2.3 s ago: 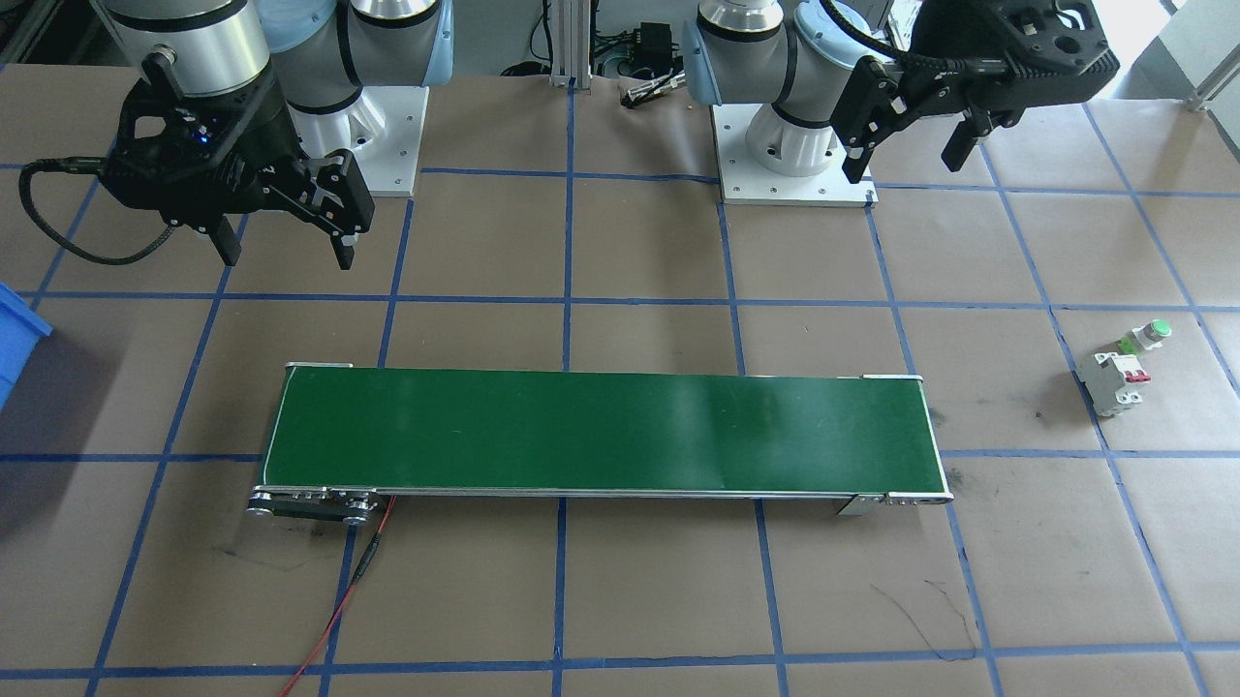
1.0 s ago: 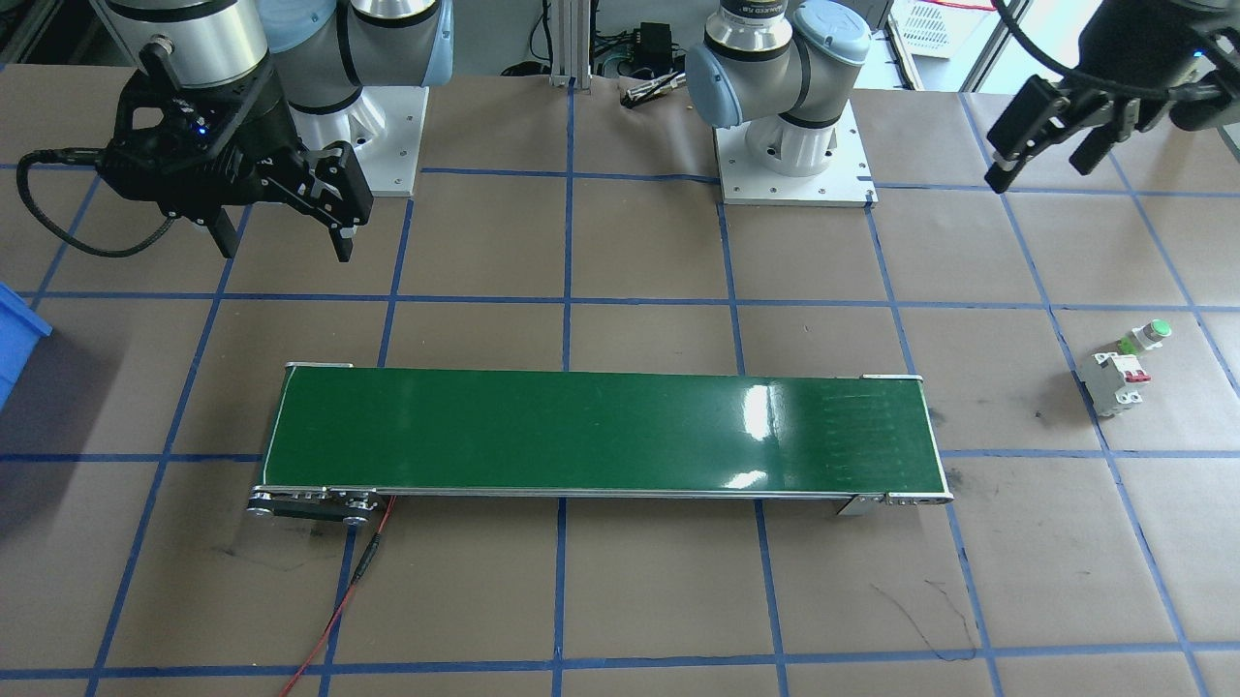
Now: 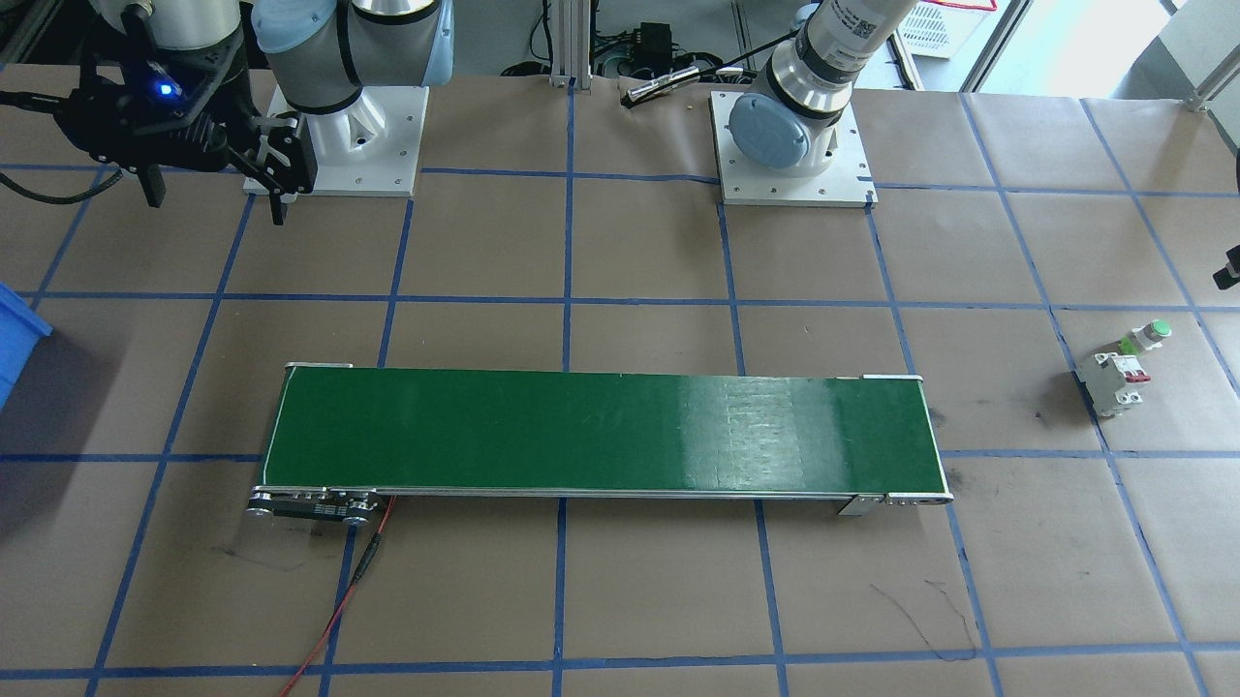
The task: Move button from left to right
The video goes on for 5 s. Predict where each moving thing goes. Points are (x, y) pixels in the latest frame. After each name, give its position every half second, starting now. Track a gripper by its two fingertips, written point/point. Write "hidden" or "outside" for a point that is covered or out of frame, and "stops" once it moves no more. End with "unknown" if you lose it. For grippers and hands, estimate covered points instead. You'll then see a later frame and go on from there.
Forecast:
green push button with white body: (1145, 337) (1145, 337) (1145, 337) (1145, 337) (1145, 337) (1145, 337) (1145, 337) (1145, 337) (1142, 336) (1123, 329) (1128, 290)
robot's left gripper: outside/(1223, 281) outside/(1210, 312) (1229, 321)/(1172, 326) (1212, 330)/(1158, 334) (1200, 338)/(1147, 342) (1185, 338)/(1138, 342) (1185, 337)/(1137, 340) (1173, 337)/(1138, 339) (1163, 334)/(1143, 335) (1144, 328)/(1130, 329) (1154, 286)/(1140, 287)
robot's right gripper: (278, 219)/(163, 202) (277, 218)/(163, 202) (275, 217)/(160, 200) (276, 216)/(161, 200) (275, 217)/(160, 200) (275, 217)/(160, 200) (278, 218)/(163, 201) (280, 224)/(166, 208) (279, 234)/(165, 217) (296, 241)/(187, 224) (373, 241)/(272, 245)

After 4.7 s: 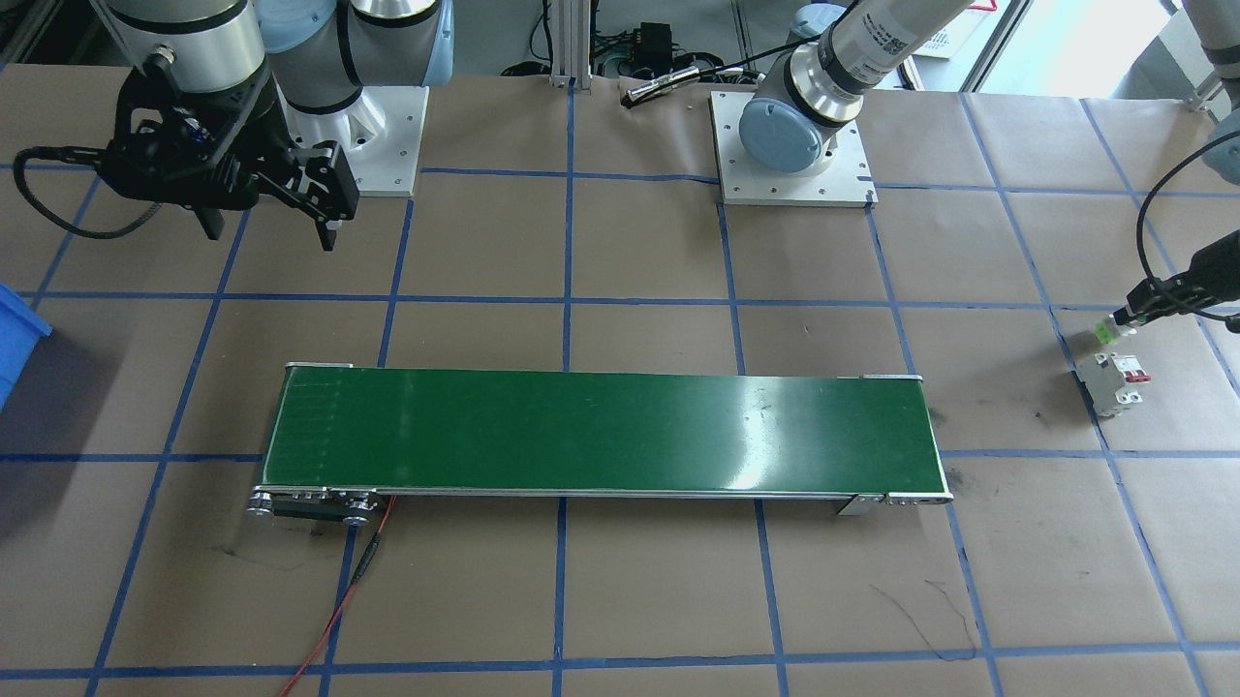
green push button with white body: (1116, 327) (1133, 273) (1078, 286) (1023, 299) (972, 321) (927, 362) (882, 403) (872, 419) (856, 424) (822, 424) (769, 423)
robot's left gripper: (1138, 319)/(1124, 319) (1154, 264)/(1140, 266) (1135, 233)/(1124, 244) (1037, 260)/(1033, 277) (996, 326)/(997, 344) (925, 381)/(926, 398) (887, 392)/(886, 409) (879, 408)/(878, 426) (882, 388)/(878, 449) stops
robot's right gripper: (331, 244)/(226, 235) (375, 241)/(275, 246) (378, 246)/(278, 251) (378, 254)/(280, 260) (380, 295)/(284, 301) (377, 342)/(284, 346) (376, 346)/(283, 349) (374, 337)/(280, 341) (377, 328)/(284, 332) (386, 327)/(294, 332) (419, 334)/(333, 343)

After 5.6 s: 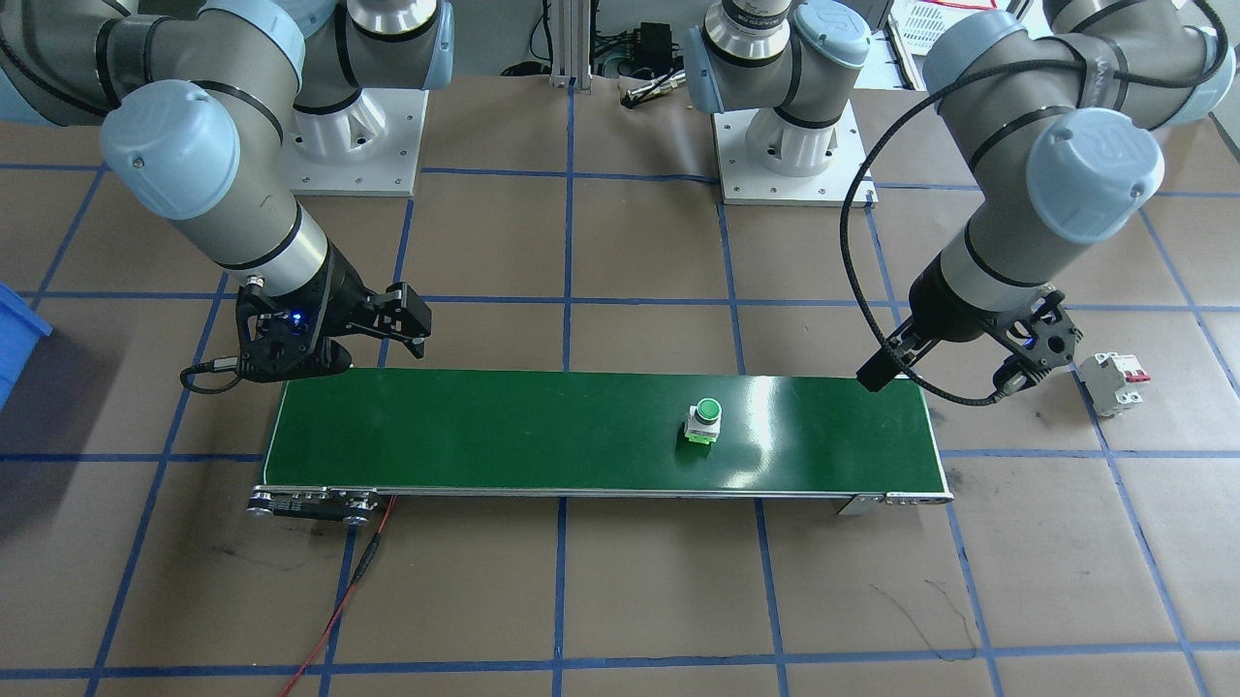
green push button with white body: (701, 422) (647, 421) (593, 420) (540, 419) (489, 418) (444, 418) (340, 416) (196, 413) hidden hidden hidden
robot's left gripper: (920, 336)/(868, 384) (917, 271)/(832, 297) (885, 238)/(788, 253) (885, 244)/(786, 258) (887, 242)/(788, 256) (891, 237)/(792, 251) (894, 236)/(793, 246) (895, 229)/(794, 239) (885, 217)/(784, 225) (879, 215)/(778, 221) (882, 229)/(780, 235)
robot's right gripper: (420, 350)/(343, 360) (431, 358)/(353, 369) (436, 362)/(361, 369) (468, 372)/(394, 370) (503, 400)/(430, 395) (450, 417)/(450, 417) (405, 424)/(405, 424) (227, 416)/(227, 416) (1, 365)/(1, 365) outside outside

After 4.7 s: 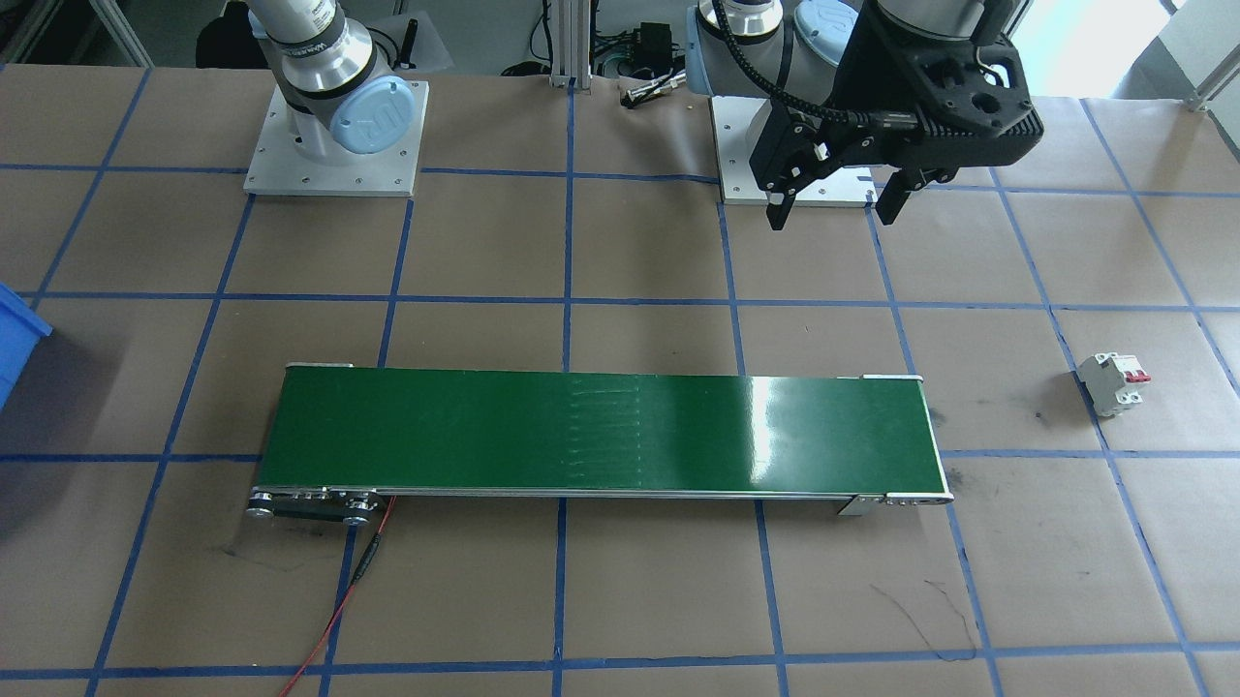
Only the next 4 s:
robot's left gripper: (879, 216)/(778, 221) (888, 241)/(785, 247) (896, 239)/(791, 244) (888, 239)/(785, 245) (892, 232)/(788, 238) (892, 219)/(790, 225) stops
robot's right gripper: outside outside outside outside outside (40, 174)/outside (266, 169)/(158, 206) (334, 210)/(220, 227) (342, 249)/(226, 260)

